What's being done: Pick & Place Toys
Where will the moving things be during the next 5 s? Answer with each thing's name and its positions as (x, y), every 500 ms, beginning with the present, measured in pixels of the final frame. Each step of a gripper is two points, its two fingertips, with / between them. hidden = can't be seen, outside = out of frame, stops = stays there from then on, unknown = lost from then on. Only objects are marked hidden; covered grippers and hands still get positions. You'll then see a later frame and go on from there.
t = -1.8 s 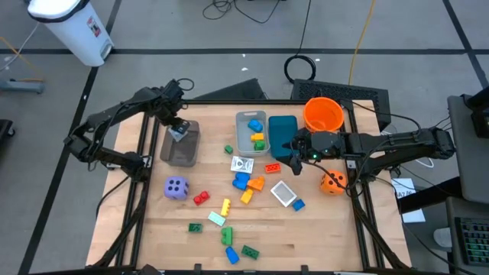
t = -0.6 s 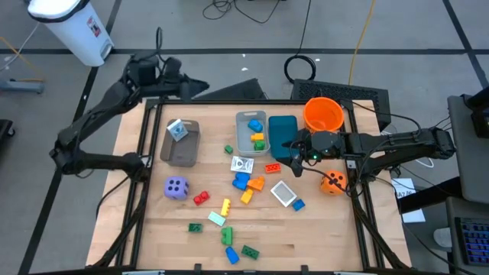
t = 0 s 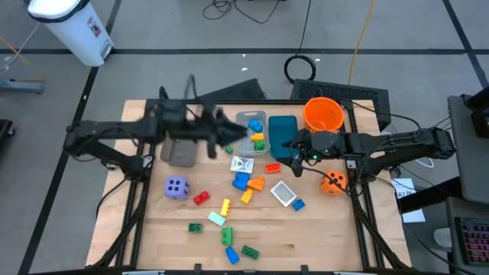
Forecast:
robot's left gripper: (251, 133)/(251, 138) (271, 173)/(270, 180) (271, 171)/(270, 178) (271, 173)/(270, 180) (262, 170)/(260, 176) (240, 160)/(237, 167) (237, 171)/(234, 179) (202, 198)/(196, 208) (197, 210)/(192, 221) (183, 203)/(178, 214) (191, 179)/(189, 189)

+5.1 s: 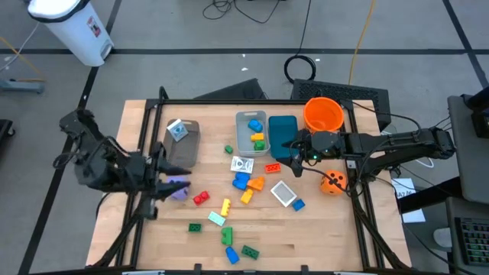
robot's left gripper: (193, 172)/(192, 182) (204, 143)/(205, 150) (206, 129)/(211, 139) (202, 135)/(205, 148) (202, 140)/(203, 154) (214, 130)/(218, 142) (235, 136)/(240, 147) stops
robot's right gripper: (276, 159)/(281, 146) (268, 150)/(269, 135) (273, 147)/(274, 124) (292, 122)/(303, 98) (312, 152)/(319, 132) (325, 172)/(326, 153) (338, 182)/(338, 164) (343, 185)/(345, 169) (337, 188)/(340, 169) (337, 189)/(342, 169) (336, 191)/(340, 172)

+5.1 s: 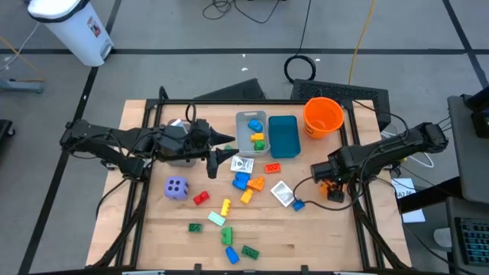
orange die: (332, 186) (332, 186) (331, 187) (331, 188) (330, 191) (328, 193) (326, 196) (326, 196) (326, 196) (318, 191) (304, 166)
robot's right gripper: (335, 191)/(339, 173) (335, 194)/(336, 175) (333, 195)/(334, 176) (333, 196)/(333, 180) (335, 198)/(335, 186) (336, 197)/(336, 188) (331, 198)/(331, 188) (331, 198)/(331, 188) (331, 198)/(331, 190) (323, 192)/(324, 186) (309, 167)/(310, 160)

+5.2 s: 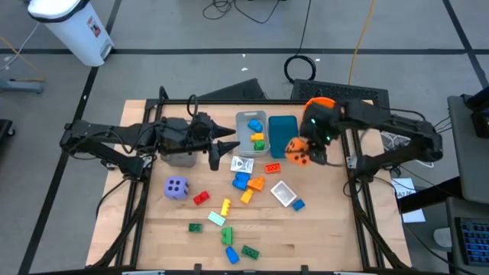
robot's left gripper: (236, 131)/(241, 142) (237, 131)/(241, 142) (228, 126)/(231, 137) stops
robot's right gripper: (305, 152)/(306, 145) (293, 129)/(293, 121) (284, 123)/(284, 116) (284, 123)/(285, 117) (285, 127)/(285, 120) (285, 128)/(285, 121) (282, 128)/(283, 121) stops

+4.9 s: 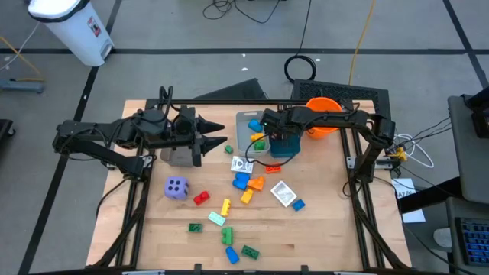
robot's left gripper: (225, 127)/(228, 138) (225, 127)/(228, 138) (225, 126)/(228, 138) (225, 128)/(228, 139) (225, 128)/(228, 139) (225, 128)/(228, 139) (225, 127)/(228, 139) (223, 130)/(226, 141) (213, 158)/(215, 169) (203, 157)/(205, 170) (216, 140)/(216, 152)
robot's right gripper: (281, 130)/(281, 120) (281, 132)/(280, 122) (281, 142)/(281, 133) (283, 152)/(283, 145) (279, 152)/(279, 145) (279, 145)/(279, 139) (279, 138)/(279, 132) (269, 141)/(270, 135) (246, 149)/(246, 143) (243, 159)/(244, 153) (255, 141)/(258, 134)

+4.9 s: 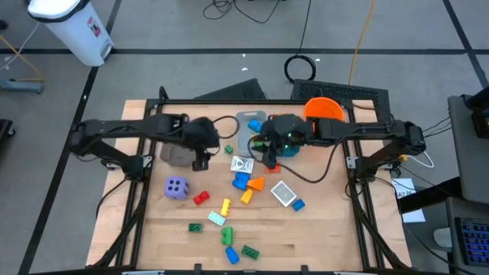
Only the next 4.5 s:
robot's left gripper: (215, 142)/(215, 154) (225, 138)/(224, 149) (229, 140)/(227, 150) (230, 139)/(228, 149) (230, 142)/(228, 152) (230, 145)/(228, 154) stops
robot's right gripper: (251, 147)/(254, 140) (273, 122)/(275, 115) (284, 123)/(287, 117) (287, 127)/(290, 122) stops

